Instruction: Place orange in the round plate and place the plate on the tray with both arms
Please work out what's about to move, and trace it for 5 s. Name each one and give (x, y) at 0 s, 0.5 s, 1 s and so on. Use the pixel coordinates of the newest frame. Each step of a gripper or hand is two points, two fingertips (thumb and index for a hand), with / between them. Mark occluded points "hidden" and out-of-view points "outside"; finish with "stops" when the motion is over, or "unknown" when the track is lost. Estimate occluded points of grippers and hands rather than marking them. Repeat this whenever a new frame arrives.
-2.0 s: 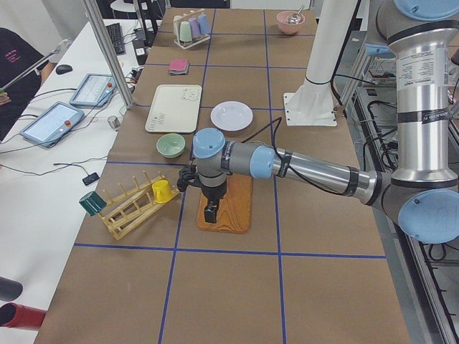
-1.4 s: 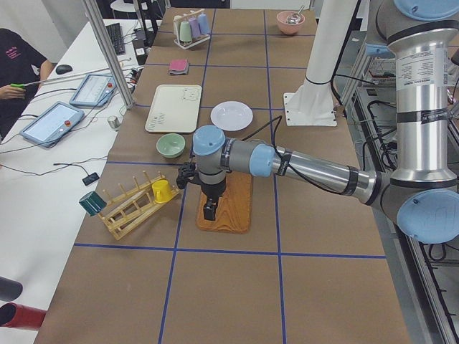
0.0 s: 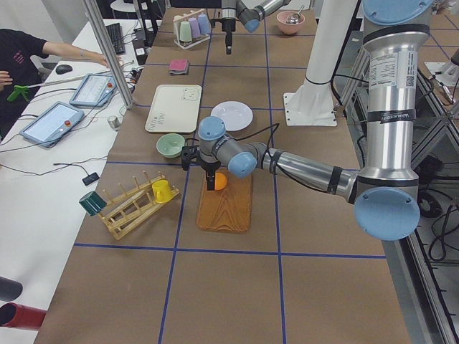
orange: (218, 181) (218, 181) (218, 181) (218, 181) (218, 180) (216, 169) (215, 152) (220, 123) (226, 120) (231, 117) (231, 114)
left gripper: (210, 190)/(212, 183) (214, 187)/(215, 180) (217, 184)/(218, 177) (217, 186)/(218, 177) (217, 188)/(218, 178) (215, 177)/(216, 167) (215, 160)/(216, 150) (221, 131)/(220, 121) (227, 124)/(226, 116) (234, 118)/(232, 111) (233, 117)/(232, 110)
right gripper: (229, 54)/(229, 52) (231, 60)/(231, 57) (234, 65)/(234, 62) (235, 66)/(235, 63) (235, 67)/(235, 64) (237, 71)/(237, 68) (238, 77)/(238, 73) (238, 87)/(239, 83) (237, 95)/(237, 91) (235, 103)/(235, 99) (235, 104)/(235, 100)
hand on the left: (8, 73)/(12, 80) (6, 64)/(10, 68) (4, 54)/(9, 56) (5, 58)/(6, 62) (5, 62)/(3, 67) (5, 56)/(2, 55) (5, 52)/(1, 47) (4, 52)/(0, 47) outside outside outside
hand on the right: (110, 66)/(120, 64) (58, 58)/(61, 58) (6, 51)/(1, 52) (5, 52)/(1, 56) (4, 52)/(0, 59) (5, 49)/(0, 50) (6, 47)/(1, 44) (5, 48)/(0, 45) (6, 50)/(1, 51) (6, 52)/(2, 57) (7, 54)/(2, 60)

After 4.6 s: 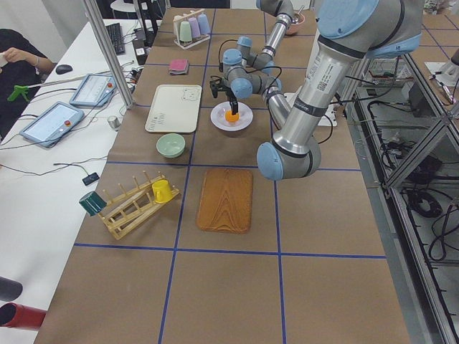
orange: (232, 116) (231, 114) (231, 112) (231, 111) (231, 113) (230, 116) (231, 126) (233, 131) hidden hidden hidden
white round plate: (232, 115) (232, 116) (232, 117) (232, 119) (232, 121) (232, 124) (233, 125) (234, 125) (222, 119) (209, 112) (196, 105)
left gripper: (235, 117)/(233, 110) (232, 117)/(232, 110) (230, 117)/(231, 109) (229, 118)/(230, 109) (228, 118)/(230, 110) (228, 119)/(230, 111) (227, 118)/(228, 111) (226, 118)/(227, 110) (218, 126)/(219, 119) (210, 136)/(211, 130) (201, 146)/(202, 140)
right gripper: (235, 104)/(235, 100) (234, 104)/(234, 100) (234, 104)/(234, 101) (233, 104)/(233, 101) (233, 105)/(233, 102) (232, 107)/(232, 104) (232, 108)/(232, 105) (232, 107)/(232, 104) (223, 100)/(223, 99) (212, 93)/(213, 94) (201, 85)/(202, 88)
hand on the left: outside outside outside (3, 68)/(4, 73) (3, 68)/(4, 73) (3, 68)/(5, 72) (2, 69)/(3, 73) (2, 70)/(5, 75) (4, 67)/(7, 72) (5, 63)/(7, 68) (6, 59)/(8, 63)
hand on the right: (6, 52)/(2, 58) (7, 54)/(2, 60) (7, 55)/(3, 62) (8, 57)/(3, 63) (6, 56)/(1, 61) (5, 55)/(0, 59) (47, 48)/(49, 48) (49, 43)/(49, 43) (31, 45)/(27, 47) (19, 48)/(14, 50) (7, 50)/(2, 54)

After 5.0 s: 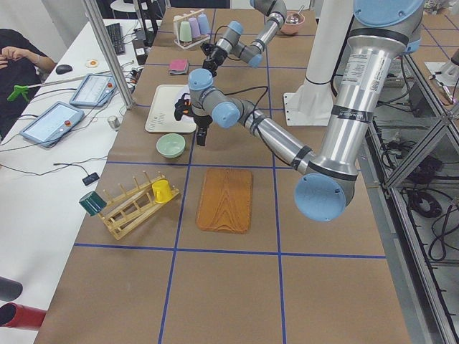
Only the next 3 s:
white round plate: (196, 105) (189, 102) (182, 100) stops
left gripper: (201, 146)/(202, 140) (199, 150)/(200, 145) (197, 154)/(198, 149) (196, 156)/(198, 150) (196, 156)/(197, 150) (196, 176)/(198, 171) (196, 191)/(199, 186)
right gripper: (201, 85)/(202, 88) (195, 84)/(196, 87) (188, 83)/(190, 86) (188, 80)/(190, 82) (191, 77)/(193, 76) (197, 52)/(198, 50) (202, 34)/(202, 32)
hand on the left: (6, 59)/(8, 63) (6, 56)/(9, 60) (6, 53)/(10, 56) (13, 65)/(19, 70) (22, 83)/(32, 92) (21, 86)/(30, 93) (21, 89)/(29, 94)

